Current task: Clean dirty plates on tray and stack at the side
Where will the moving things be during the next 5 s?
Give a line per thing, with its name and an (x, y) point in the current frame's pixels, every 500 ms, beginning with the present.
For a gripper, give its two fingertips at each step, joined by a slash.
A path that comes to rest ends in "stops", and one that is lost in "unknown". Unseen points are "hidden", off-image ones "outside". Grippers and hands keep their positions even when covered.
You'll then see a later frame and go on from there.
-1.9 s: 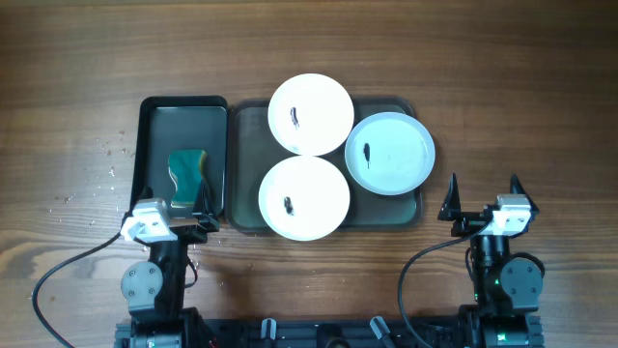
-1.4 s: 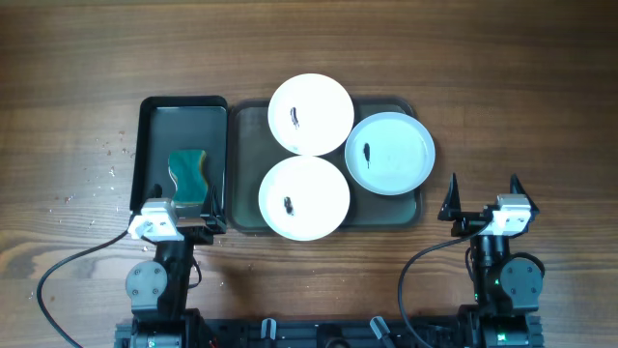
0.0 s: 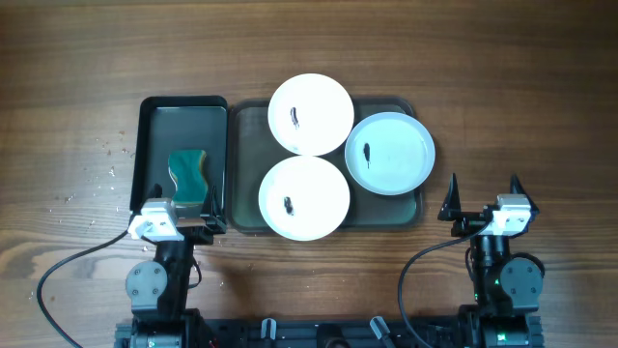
robot's left gripper: (161, 185)/(211, 183) (161, 185)/(211, 183) (161, 185)/(211, 183) (161, 185)/(211, 183) (161, 185)/(211, 183) (161, 185)/(211, 183) (161, 185)/(211, 183) (163, 190)/(210, 185) (144, 167)/(195, 154) (153, 143)/(202, 125) (163, 153)/(210, 136)

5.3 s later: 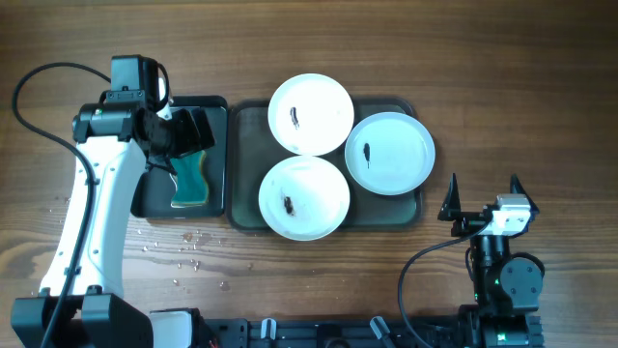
robot's left gripper: (163, 153)/(210, 136) (163, 153)/(210, 136) (163, 153)/(210, 136) (163, 153)/(210, 136) (162, 142)/(209, 125) (196, 146)/(220, 133) (198, 141)/(199, 141) (187, 139)/(187, 139) (180, 139)/(180, 139) stops
robot's right gripper: (454, 175)/(510, 176) (454, 175)/(510, 176) (454, 175)/(510, 176) (454, 175)/(510, 176) (454, 175)/(510, 176) (454, 175)/(510, 176) (454, 175)/(510, 176) (440, 179)/(492, 175) (443, 158)/(492, 155) (439, 94)/(487, 104) (365, 124)/(393, 125)

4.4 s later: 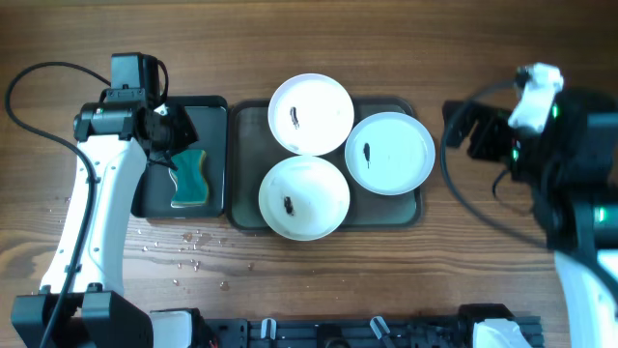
robot's left gripper: (180, 139)/(180, 139) (180, 139)/(180, 139) (180, 139)/(180, 139) (177, 137)/(182, 135) (167, 151)/(192, 139) (164, 162)/(195, 152) (168, 175)/(201, 166) (173, 177)/(202, 169) (178, 179)/(201, 175) (170, 182)/(213, 175) (178, 173)/(203, 169)
robot's right gripper: (446, 104)/(497, 113) (378, 120)/(405, 123) (355, 117)/(383, 115) (352, 111)/(371, 108) (347, 102)/(367, 99) (345, 102)/(368, 98) stops

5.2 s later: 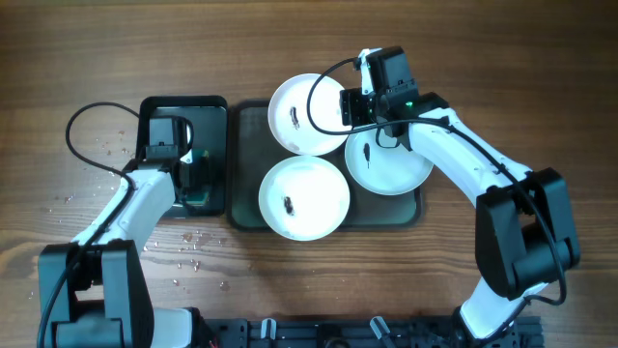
green and yellow sponge: (190, 178) (192, 175) (193, 172) (194, 168) (186, 142) (178, 116) (178, 115) (179, 118) (180, 120) (181, 121) (185, 121)
robot's left gripper: (179, 181)/(204, 177) (183, 179)/(201, 176) (186, 177)/(197, 175) (192, 171)/(192, 171) (175, 125)/(175, 125) (174, 126)/(174, 126) (175, 131)/(175, 131) (175, 134)/(176, 134) (176, 136)/(176, 136) (176, 137)/(176, 137) (181, 139)/(181, 139)
robot's right gripper: (341, 103)/(371, 97) (341, 103)/(372, 97) (341, 103)/(372, 97) (341, 103)/(372, 97) (341, 103)/(372, 97) (341, 103)/(372, 97) (343, 108)/(364, 104) (344, 107)/(358, 105) (349, 111)/(349, 111) (346, 112)/(346, 112) (341, 114)/(341, 114)

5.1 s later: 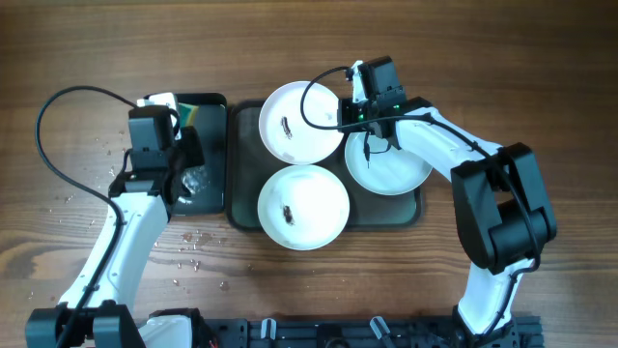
green and yellow sponge: (186, 121) (189, 101) (200, 89) (235, 106) (254, 115) (260, 118) (271, 122) (277, 126) (294, 124) (296, 106) (271, 109)
white plate: (301, 123) (294, 125) (287, 128) (285, 130) (285, 131) (286, 132) stops
robot's left gripper: (180, 136)/(181, 136) (166, 82)/(166, 82) (197, 104)/(197, 104) (235, 114)/(236, 114) (256, 118)/(256, 118) (260, 121)/(260, 121) (270, 125)/(270, 125) (275, 131)/(275, 131) (296, 131)/(296, 131) (299, 110)/(299, 110) (274, 116)/(274, 116)
robot's right gripper: (341, 114)/(341, 114) (340, 115)/(340, 115) (327, 121)/(327, 121) stops

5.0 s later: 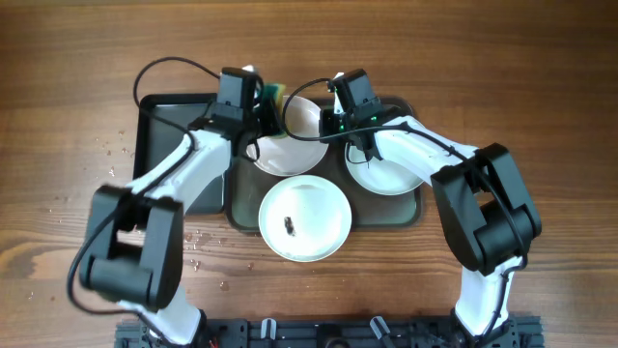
green and yellow sponge: (271, 109) (276, 123) (300, 127) (296, 111) (287, 105) (278, 110) (273, 113) (284, 110) (289, 110) (291, 116) (298, 125)
robot's left gripper: (274, 116)/(274, 116) (277, 127)/(278, 127) (301, 134)/(302, 134) (300, 110)/(300, 110) (280, 118)/(280, 118) (266, 117)/(266, 116) (285, 117)/(286, 117) (301, 115)/(301, 115) (290, 109)/(290, 109) (292, 117)/(292, 117) (307, 132)/(307, 132)

